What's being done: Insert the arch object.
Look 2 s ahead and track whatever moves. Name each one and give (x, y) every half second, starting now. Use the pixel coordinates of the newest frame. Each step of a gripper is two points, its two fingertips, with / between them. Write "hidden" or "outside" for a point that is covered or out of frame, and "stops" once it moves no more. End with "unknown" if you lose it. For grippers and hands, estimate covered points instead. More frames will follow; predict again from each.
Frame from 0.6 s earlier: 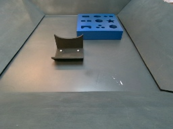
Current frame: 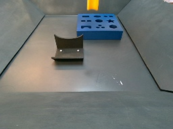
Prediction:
orange arch block: (93, 2) (89, 10) (86, 16) (87, 20) (89, 23)
robot gripper: outside outside (80, 14)/(92, 15) (82, 18)/(94, 18) (84, 21)/(95, 22)

